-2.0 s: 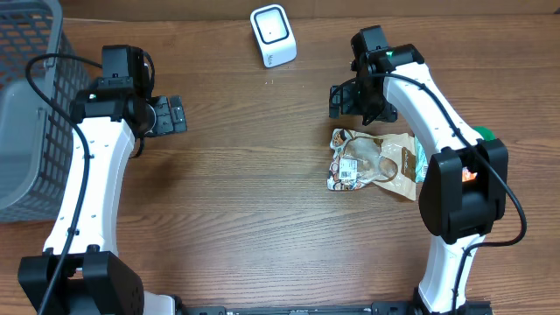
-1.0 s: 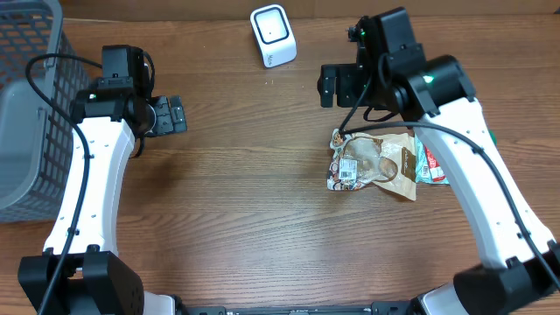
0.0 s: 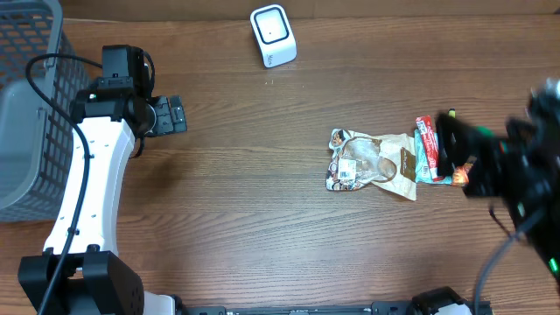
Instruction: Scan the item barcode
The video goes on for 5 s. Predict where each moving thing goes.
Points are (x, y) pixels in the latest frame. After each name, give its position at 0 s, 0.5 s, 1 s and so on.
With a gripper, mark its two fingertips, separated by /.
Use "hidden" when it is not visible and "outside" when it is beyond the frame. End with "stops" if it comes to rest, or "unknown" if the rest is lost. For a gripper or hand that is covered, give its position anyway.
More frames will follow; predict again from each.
robot's right gripper: (442, 123)/(507, 126) (462, 209)/(529, 211) (464, 175)/(524, 176) (435, 163)/(484, 161) (415, 167)/(459, 167) (400, 173)/(444, 170) (382, 184)/(429, 171) (384, 183)/(430, 171) (388, 181)/(434, 172) stops

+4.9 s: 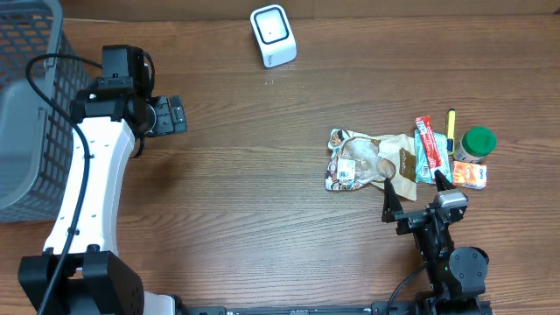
robot's left gripper: (132, 129)/(177, 119) (131, 128)/(176, 118) (60, 143)/(126, 126) (59, 197)/(126, 180) (60, 194)/(122, 181) (68, 184)/(129, 186) (118, 173)/(166, 170) (140, 188)/(185, 181) stops

